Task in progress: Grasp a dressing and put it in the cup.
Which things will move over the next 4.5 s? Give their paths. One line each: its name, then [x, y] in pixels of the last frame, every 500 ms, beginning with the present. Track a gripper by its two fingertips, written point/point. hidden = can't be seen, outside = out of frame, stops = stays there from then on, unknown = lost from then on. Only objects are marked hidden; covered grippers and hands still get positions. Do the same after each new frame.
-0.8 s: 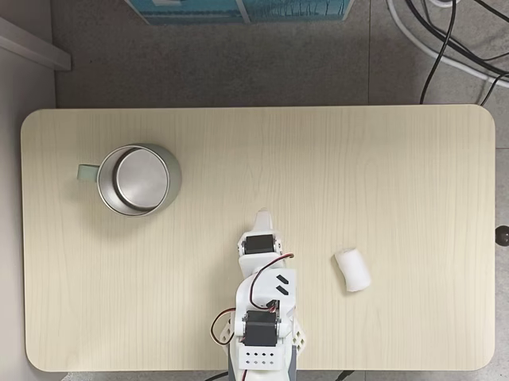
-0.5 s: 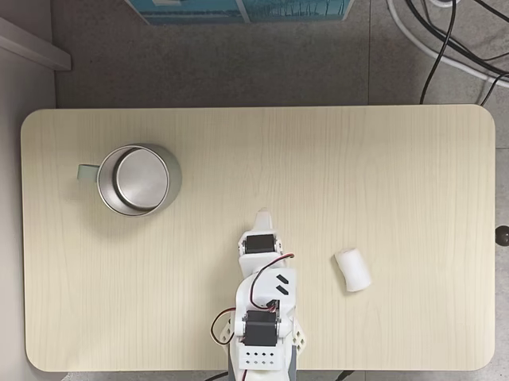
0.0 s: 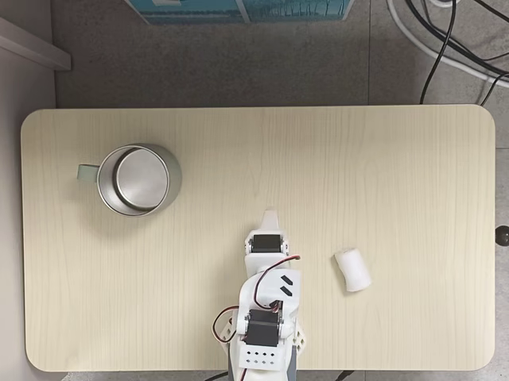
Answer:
white gauze dressing roll: [352, 269] hidden hidden hidden [353, 268] [350, 276] [348, 247] [259, 207] [170, 188] [142, 177]
white robot gripper: [270, 209]/[270, 207] [321, 214]/[319, 216] [371, 218]/[367, 225] [371, 244]/[356, 263] [363, 263]/[349, 282] [357, 270]/[348, 285] [354, 242]/[346, 256] [260, 201]/[260, 217] [167, 182]/[174, 197] [136, 165]/[149, 188]

